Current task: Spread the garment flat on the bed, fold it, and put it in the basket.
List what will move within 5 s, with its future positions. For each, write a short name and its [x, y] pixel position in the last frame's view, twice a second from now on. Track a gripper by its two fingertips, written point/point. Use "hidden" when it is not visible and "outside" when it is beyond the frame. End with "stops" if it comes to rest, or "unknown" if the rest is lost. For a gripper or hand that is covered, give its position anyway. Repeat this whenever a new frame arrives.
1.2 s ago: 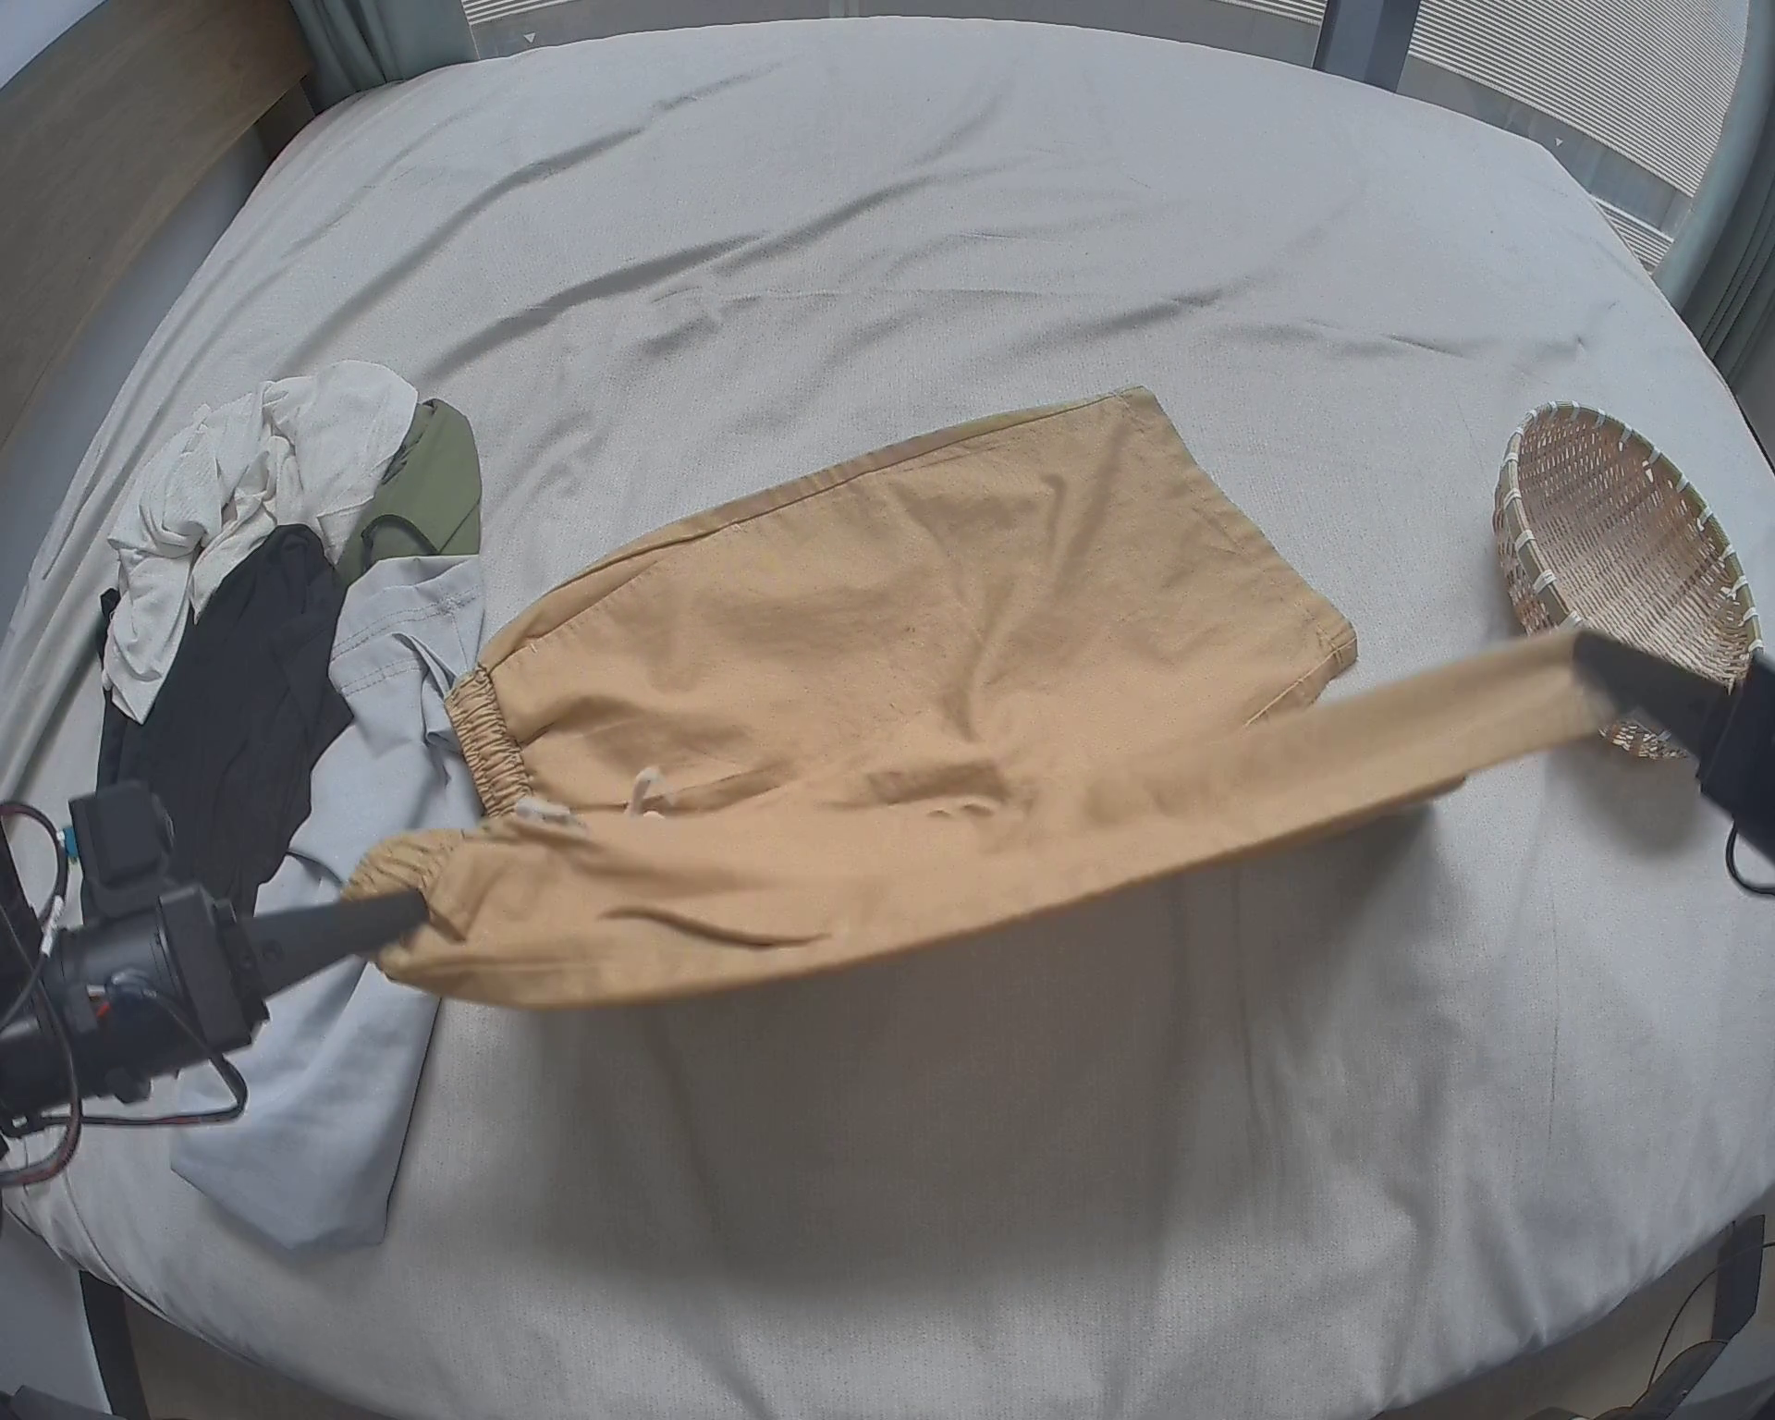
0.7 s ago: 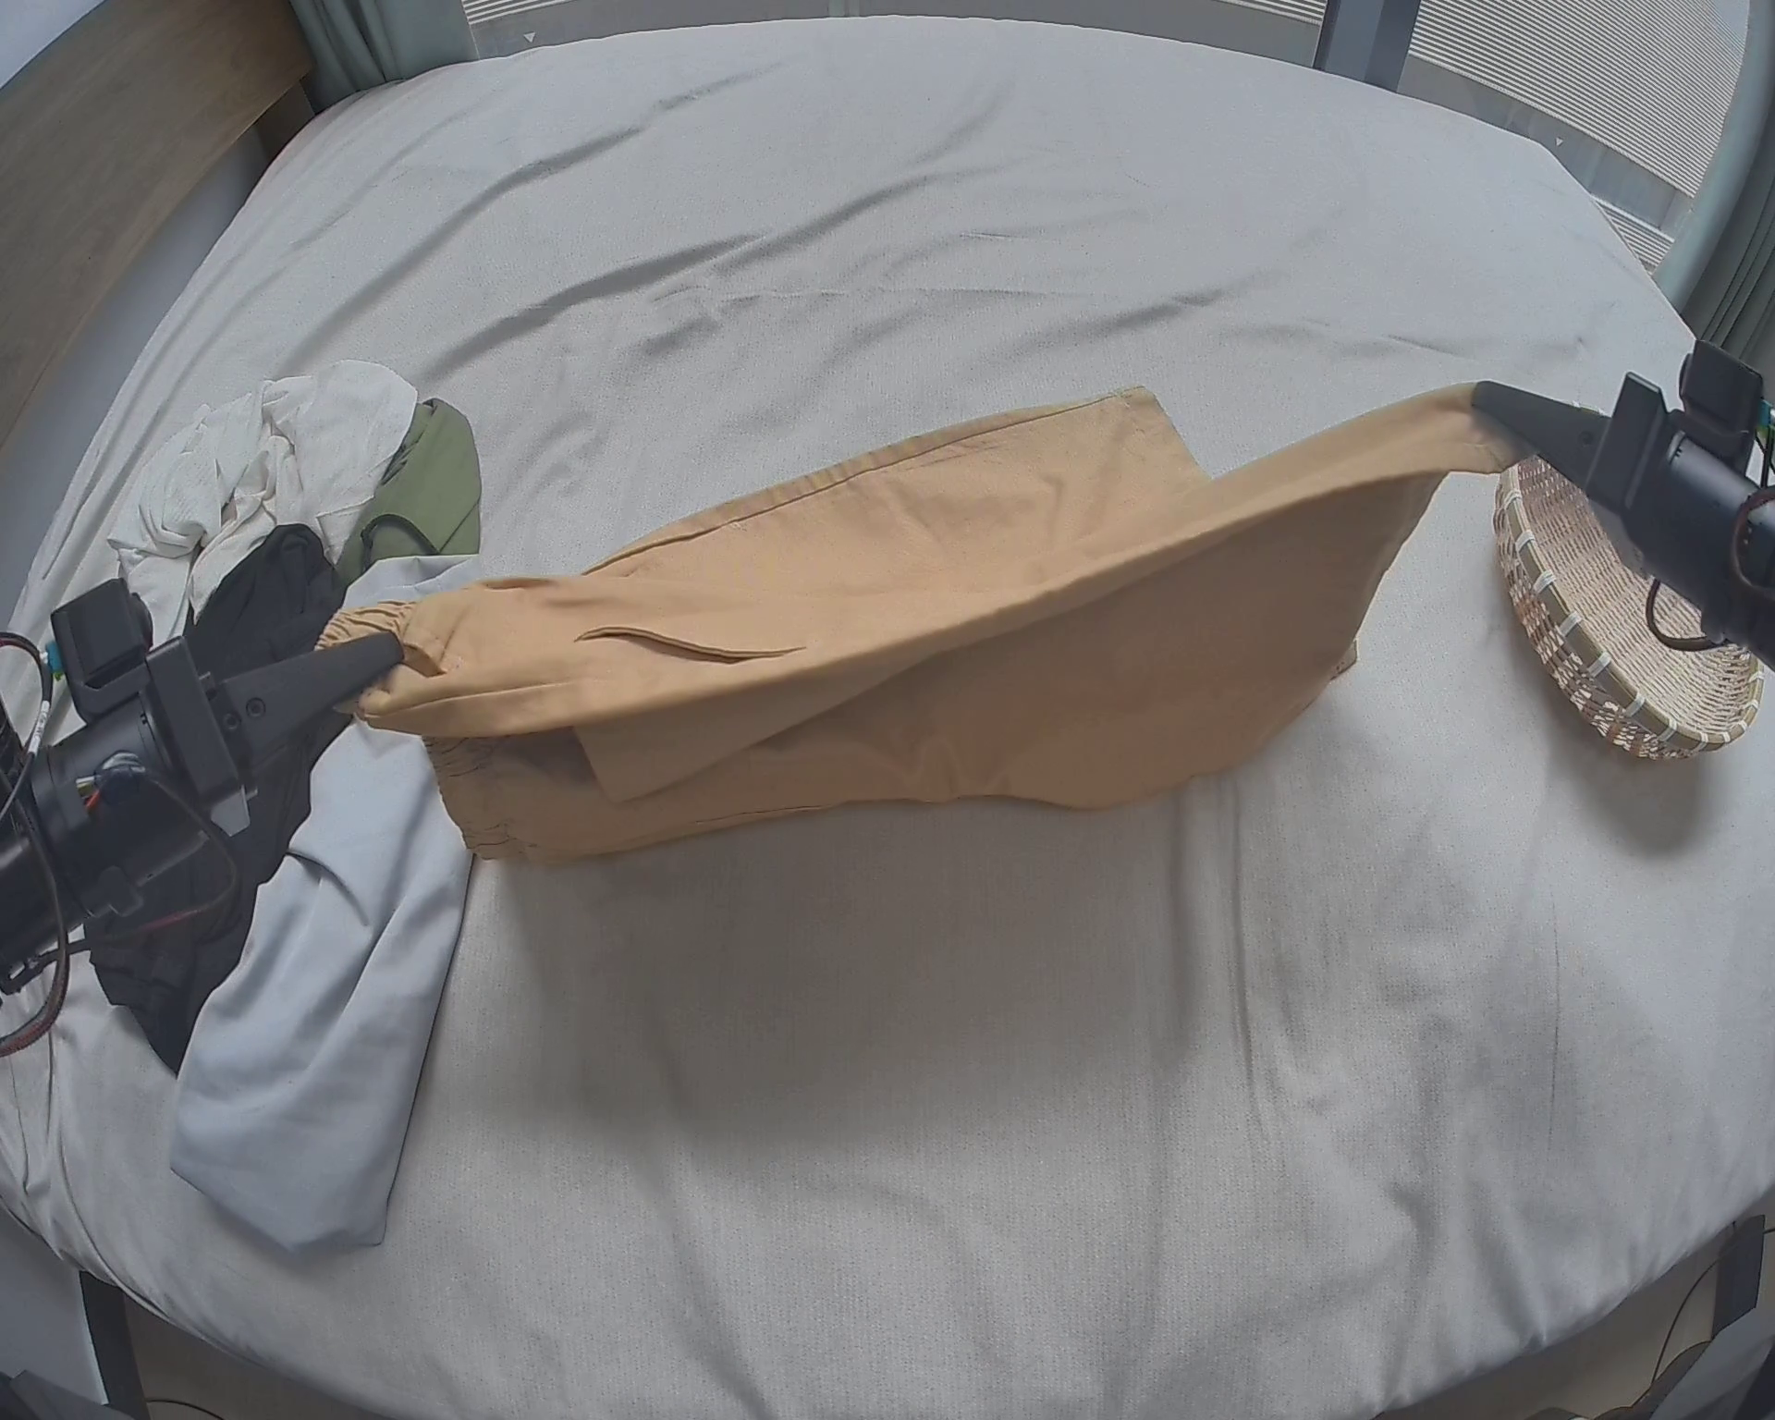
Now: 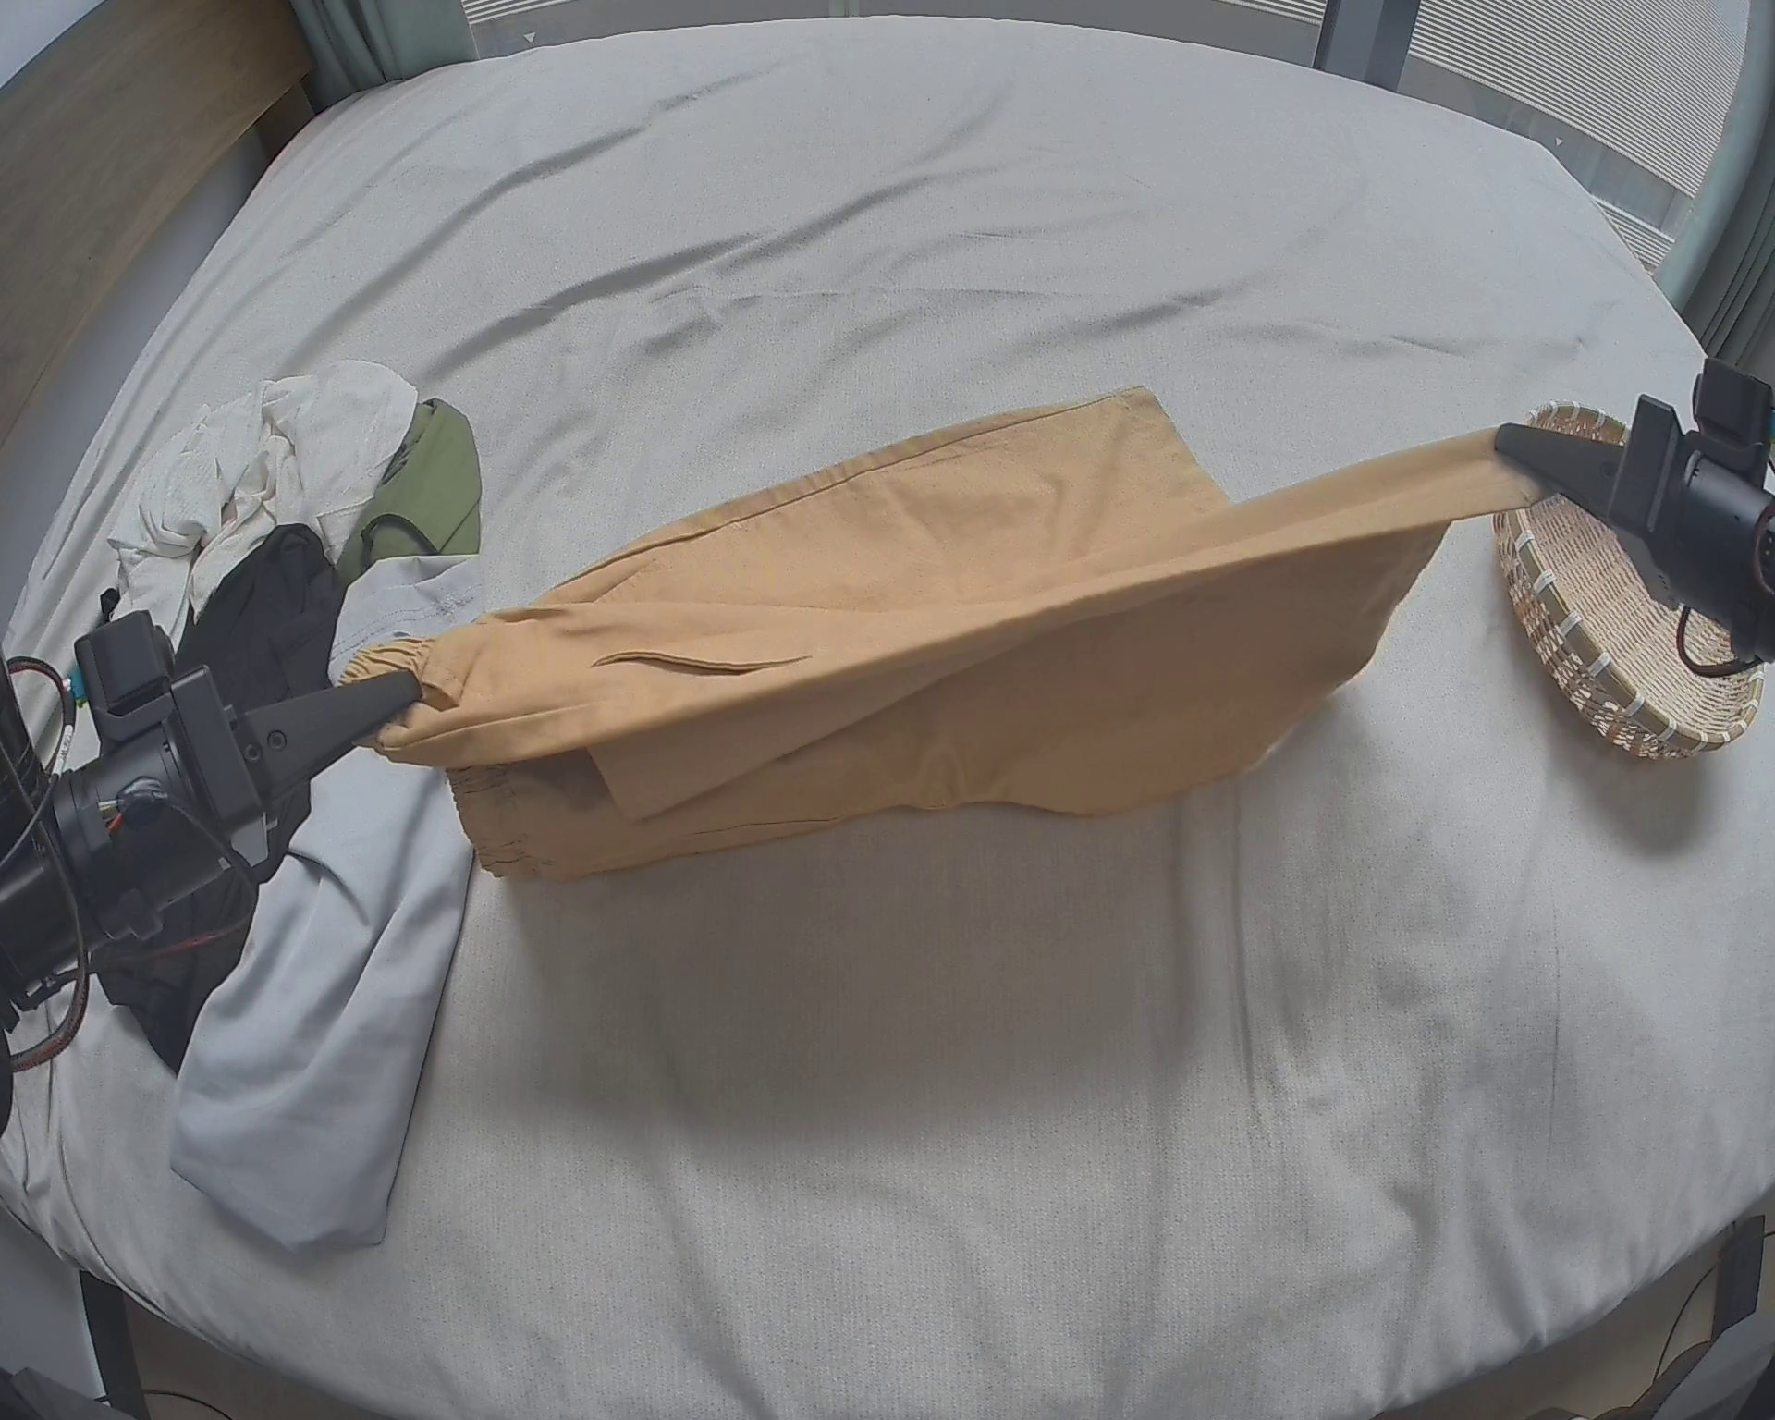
tan shorts: [924, 643] [921, 652] [915, 671] [915, 679] [915, 679] [915, 679] [910, 672] [903, 662] [896, 652] stops
robot's left gripper: [401, 689]/[404, 683] [402, 696]/[405, 690] [413, 692]/[416, 684] [421, 705]/[425, 697] [421, 705]/[425, 698] [420, 705]/[423, 698] [422, 705]/[426, 698] [422, 705]/[425, 698] [419, 706]/[423, 699] [367, 727]/[422, 622] [360, 711]/[412, 603]
robot's right gripper: [1523, 419]/[1527, 424] [1499, 425]/[1503, 429] [1406, 411]/[1411, 416] [1333, 723]/[1423, 765] [1290, 832]/[1385, 857] [1283, 860]/[1303, 865] [1330, 740]/[1336, 742] [1336, 461]/[1341, 465] [1277, 403]/[1282, 407] [1190, 372]/[1282, 430] [1196, 472]/[1290, 522]

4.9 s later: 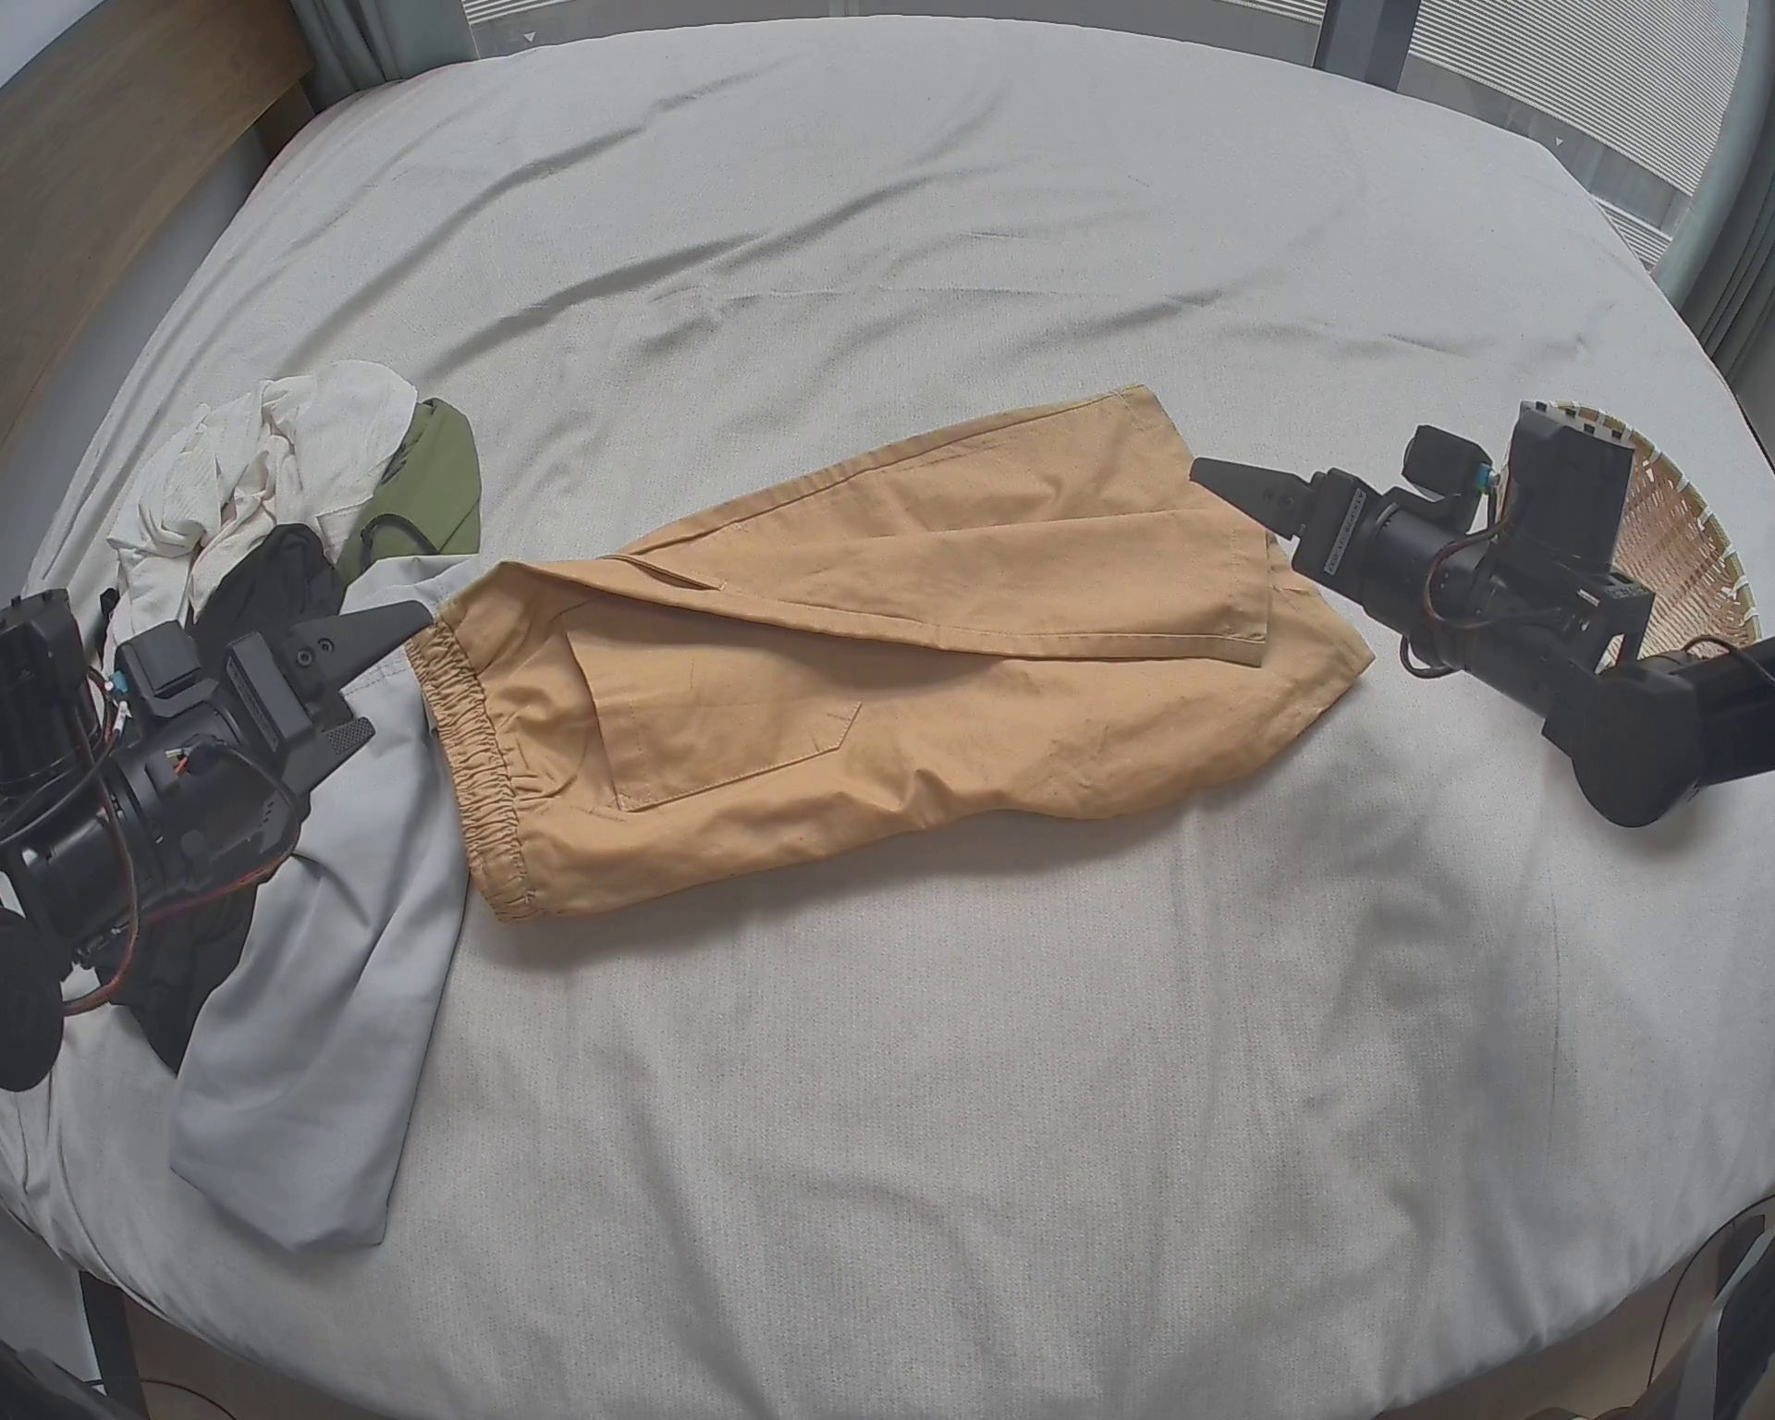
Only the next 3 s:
robot's left gripper: [363, 717]/[416, 610] [348, 703]/[396, 593] [347, 704]/[392, 592] [348, 723]/[394, 612] [348, 740]/[393, 632] [364, 771]/[405, 671] [362, 785]/[397, 687]
robot's right gripper: [1202, 457]/[1295, 510] [1173, 542]/[1251, 577] [1207, 474]/[1212, 477] [1130, 386]/[1183, 424] [1157, 372]/[1242, 442] [1253, 554]/[1342, 622] [1246, 626]/[1335, 686]

